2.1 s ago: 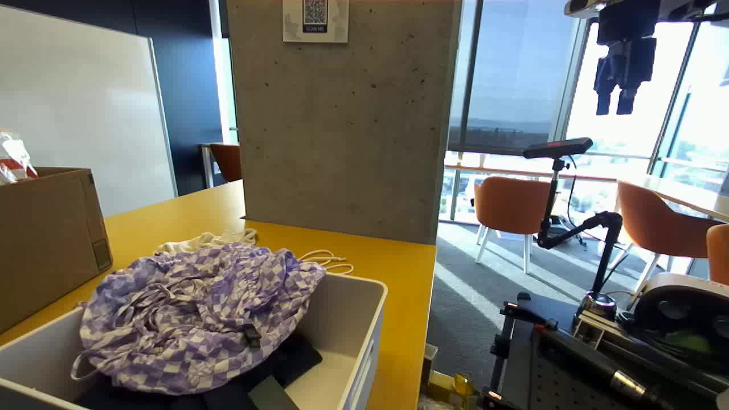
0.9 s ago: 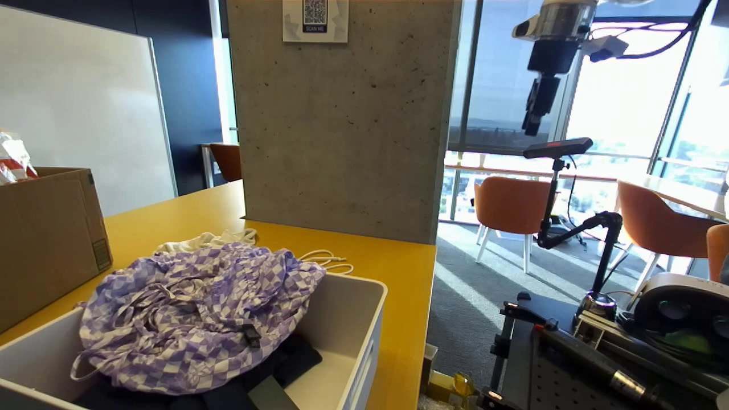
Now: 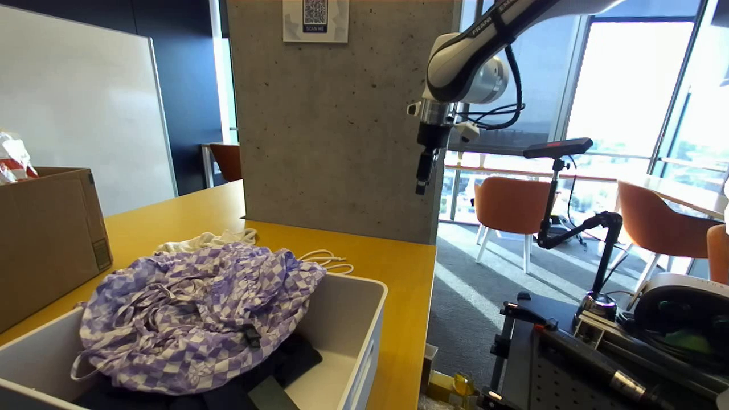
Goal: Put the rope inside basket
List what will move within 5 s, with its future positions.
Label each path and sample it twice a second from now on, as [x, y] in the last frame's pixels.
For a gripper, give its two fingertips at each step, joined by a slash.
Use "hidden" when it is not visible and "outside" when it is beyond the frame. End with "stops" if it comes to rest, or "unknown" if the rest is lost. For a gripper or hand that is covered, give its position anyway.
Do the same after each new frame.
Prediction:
white rope: [320, 264] [320, 264] [320, 264] [320, 264] [320, 264] [320, 264] [320, 264] [321, 263] [322, 261] [326, 244] [335, 210]
gripper: [425, 185]/[420, 194] [390, 210]/[385, 222] [370, 238]/[367, 253] [363, 255]/[362, 272] [354, 255]/[352, 272] [344, 259]/[342, 277] [341, 262]/[339, 278] [340, 268]/[339, 273] [345, 264]/[345, 265] [347, 216]/[347, 217] [359, 152]/[359, 152]

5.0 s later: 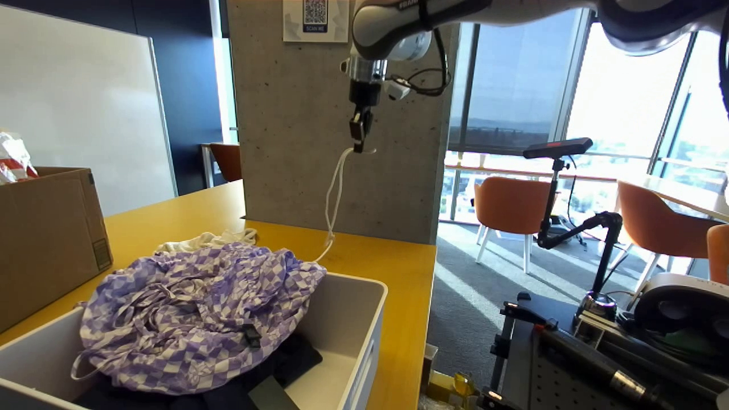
white rope: [335, 210] [365, 178] [396, 180] [428, 185] [442, 228] [432, 261] [405, 276] [385, 278] [379, 289] [378, 303] [378, 305]
gripper: [359, 152]/[359, 152] [391, 93]/[391, 94] [436, 31]/[436, 31] [456, 89]/[456, 89] [475, 157]/[475, 157] [448, 210]/[448, 211] [393, 219]/[392, 220] [358, 219]/[358, 220] [339, 244]/[339, 245] [325, 250]/[325, 256] [337, 229]/[336, 242]

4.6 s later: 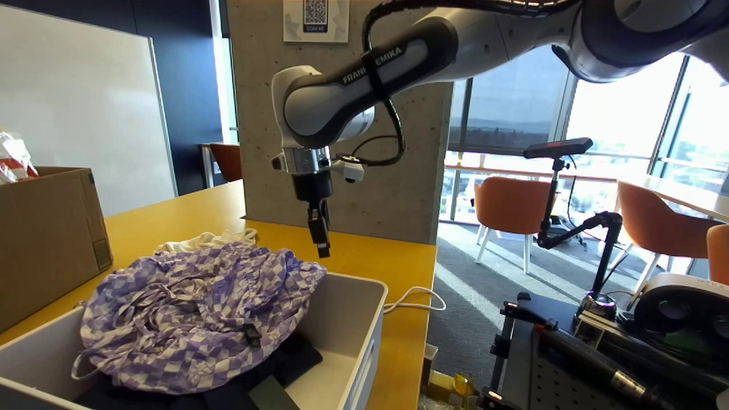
gripper: [326, 248]/[326, 256] [342, 225]/[341, 238] [354, 222]/[355, 234] [348, 240]/[356, 253] [343, 275]/[353, 291] [328, 277]/[337, 295] [311, 285]/[318, 302] [307, 287]/[315, 302] [320, 280]/[328, 294] [317, 267]/[325, 280] [328, 277]/[337, 288]

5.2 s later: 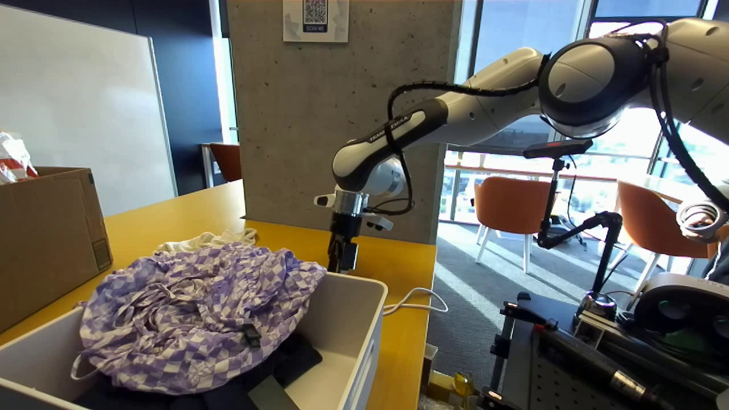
gripper: [332, 275]/[341, 285] [335, 278]/[343, 287] [323, 283]/[332, 292] [312, 293]/[323, 302] [309, 295]/[320, 304] [307, 294]/[319, 302] [312, 301]/[326, 310] [317, 303]/[333, 317] [330, 305]/[346, 325] [334, 290]/[350, 313] [343, 286]/[357, 310]

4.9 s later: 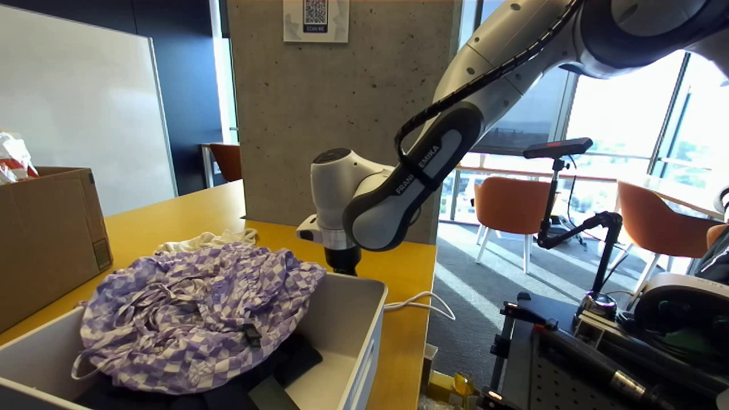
white rope: [383, 310] [383, 311] [382, 311] [376, 303] [367, 290] [369, 297] [371, 303] stops
gripper: [342, 285]/[356, 309] [350, 294]/[363, 320] [354, 300]/[360, 313] [342, 283]/[342, 284] [334, 263]/[334, 263] [336, 274]/[336, 274] [339, 285]/[341, 292] [333, 273]/[339, 295] [318, 266]/[323, 291] [324, 276]/[330, 299] [327, 284]/[334, 306]

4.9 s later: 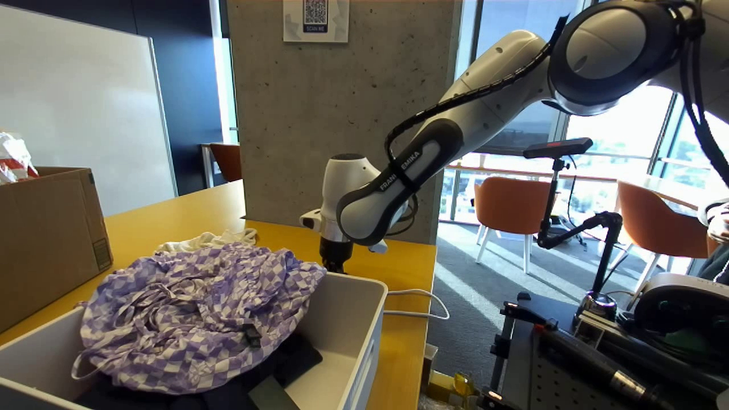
white rope: [372, 309] [372, 309] [371, 308] [363, 291] [313, 236] [253, 176] [208, 147] [212, 186] [232, 245] [252, 304] [264, 339]
gripper: [328, 283]/[334, 305] [327, 286]/[331, 298] [328, 290]/[328, 291] [326, 276]/[326, 277] [319, 213]/[319, 214] [265, 135]/[265, 136] [202, 69]/[202, 70] [226, 147]/[226, 148] [234, 272]/[235, 273] [237, 283]/[248, 295] [247, 205]/[267, 226]

